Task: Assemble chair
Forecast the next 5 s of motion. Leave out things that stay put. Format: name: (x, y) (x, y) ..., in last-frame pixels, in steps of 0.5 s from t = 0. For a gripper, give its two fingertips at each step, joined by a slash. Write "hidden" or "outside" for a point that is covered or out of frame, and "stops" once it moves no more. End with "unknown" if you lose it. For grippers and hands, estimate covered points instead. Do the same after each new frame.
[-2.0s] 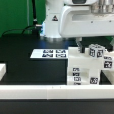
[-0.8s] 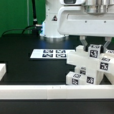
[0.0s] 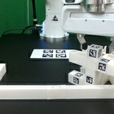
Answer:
gripper: (88, 49)/(106, 52) (86, 33)/(110, 33) (86, 34)/(110, 34) (86, 33)/(109, 31) (82, 36)/(103, 34) (79, 38)/(99, 36) (77, 43)/(95, 42) (79, 47)/(96, 46) (78, 50)/(95, 49) (77, 57)/(93, 56) (77, 61)/(93, 60)

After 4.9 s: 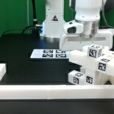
white tagged cube nut: hidden hidden hidden (88, 44) (96, 39) (105, 32) (110, 36) (109, 39) (109, 41) (108, 42) (108, 42)
gripper: (77, 60)/(93, 60) (77, 62)/(93, 61) (81, 62)/(88, 61) (84, 49)/(91, 48) (93, 35)/(101, 34) (96, 34)/(104, 33) (107, 39)/outside (106, 42)/(113, 41) (105, 44)/(113, 42) stops

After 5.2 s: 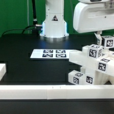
white tagged cube nut: (108, 42) (107, 43) (107, 44) (107, 44) (106, 44) (105, 44) stops
gripper: (103, 44)/(111, 43) (101, 46)/(110, 44) (102, 46)/(111, 45) (102, 46)/(111, 45) (101, 45)/(111, 45) (101, 45)/(110, 46) (100, 44)/(111, 47) (96, 44)/outside (95, 45)/outside (95, 47)/(113, 45) (95, 48)/(113, 45)

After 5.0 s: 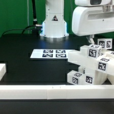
white tagged cube nut: (95, 51) (95, 51) (94, 51) (93, 51) (92, 50) (91, 50) stops
gripper: (95, 48)/(113, 45) (102, 47)/(109, 45) (100, 46)/(109, 46) (100, 46)/(110, 46) (101, 46)/(109, 47) (100, 45)/(111, 48) (96, 45)/outside (95, 47)/outside (96, 48)/outside (101, 47)/(109, 46) (101, 47)/(110, 46)

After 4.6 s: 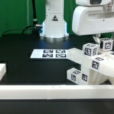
white tagged cube nut: (90, 50) (90, 50) (90, 50) (89, 49) (89, 49) (89, 49) (89, 49) (89, 49) (89, 49) (89, 48) (87, 48)
gripper: (101, 47)/(109, 46) (101, 47)/(110, 47) (101, 47)/(110, 47) (102, 46)/(112, 48) (97, 46)/outside (96, 47)/outside (97, 48)/outside (102, 47)/(110, 46) (102, 47)/(110, 47) (103, 47)/(112, 47) (103, 46)/(113, 48)

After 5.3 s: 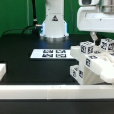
white chair assembly: (94, 65) (94, 65) (94, 65) (94, 65) (94, 64) (95, 64) (97, 62) stops
white tagged cube nut: (87, 48) (87, 48) (87, 48) (87, 48) (87, 48) (86, 46) (87, 45) (86, 46) stops
gripper: (100, 45)/outside (97, 47)/outside (99, 48)/outside (104, 47)/(112, 46) (103, 47)/(113, 47) (104, 46)/(113, 47) (106, 46)/(113, 48) (102, 45)/outside (99, 46)/outside (100, 47)/outside (103, 47)/outside

